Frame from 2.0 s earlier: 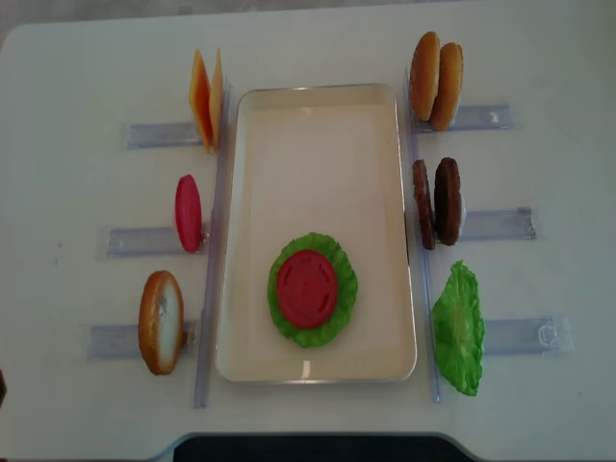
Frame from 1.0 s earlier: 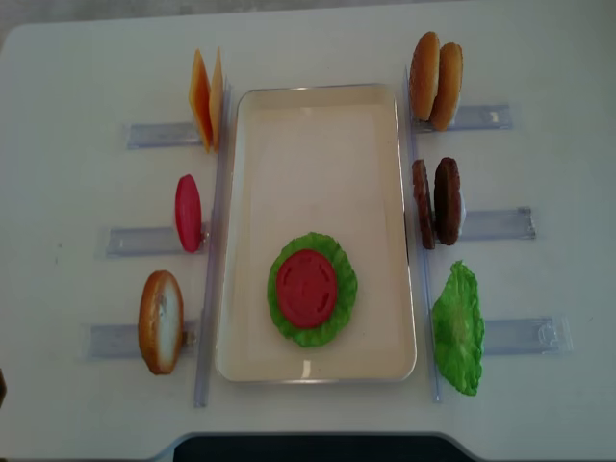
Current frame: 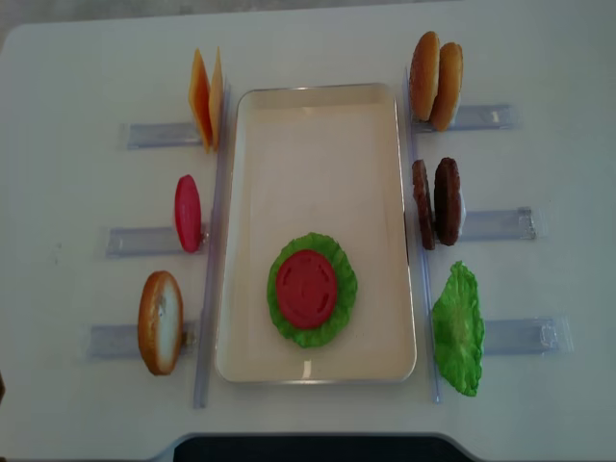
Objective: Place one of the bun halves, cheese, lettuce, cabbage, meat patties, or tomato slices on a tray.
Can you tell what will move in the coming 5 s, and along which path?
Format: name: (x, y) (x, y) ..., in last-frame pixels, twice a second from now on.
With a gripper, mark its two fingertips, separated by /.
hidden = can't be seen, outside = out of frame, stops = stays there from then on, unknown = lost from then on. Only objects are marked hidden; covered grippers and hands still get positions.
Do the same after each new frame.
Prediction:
black robot gripper: outside outside (494, 127)/(525, 125) (448, 143)/(492, 140) (430, 167)/(471, 165) (412, 183)/(448, 184) (407, 188)/(443, 190) (405, 191)/(442, 194) (406, 193)/(443, 197) (409, 202)/(444, 204) (417, 202)/(441, 205)

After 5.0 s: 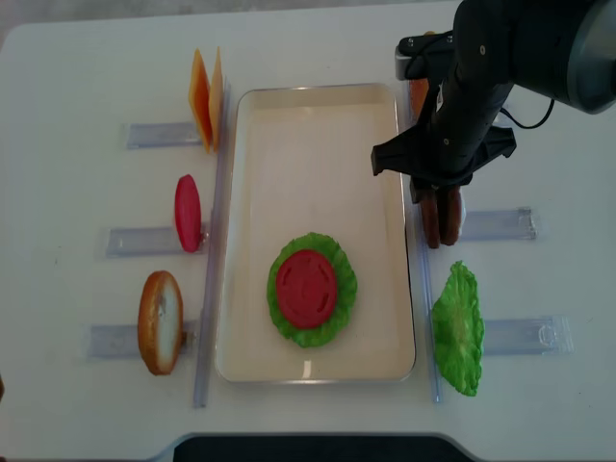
brown meat patty: (429, 205) (432, 204) (436, 171) (432, 202) (427, 232) (379, 262) (316, 291) (276, 304) (277, 289) (285, 289) (279, 293)
black robot gripper: (417, 202)/(441, 205) (423, 200)/(444, 202) (433, 162)/(446, 160) (428, 191)/(441, 188) (424, 221)/(436, 216) (375, 252)/(387, 250) (312, 284)/(324, 284) (274, 297)/(285, 299) (279, 279)/(289, 281) (287, 279)/(298, 281) (281, 285)/(292, 286)

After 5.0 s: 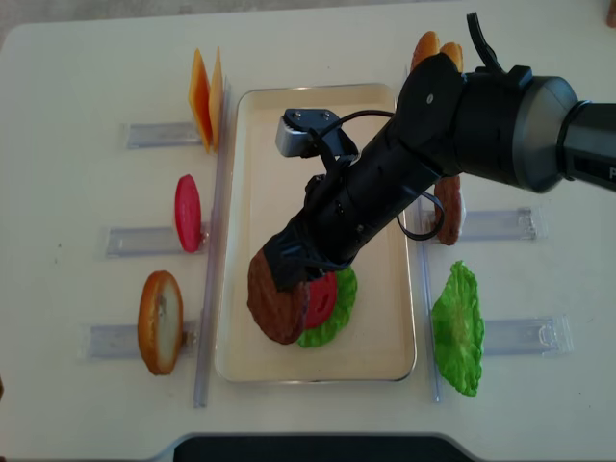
brown meat patty: (278, 294) (281, 260) (284, 269) (305, 275) (315, 278) stops
black robot gripper: (280, 286)/(292, 287) (284, 250)/(293, 256) (288, 258)/(296, 264) (308, 264)/(316, 270) (314, 265)/(328, 272) (316, 250)/(335, 257) (348, 211)/(365, 215) (395, 183)/(412, 187) outside outside outside

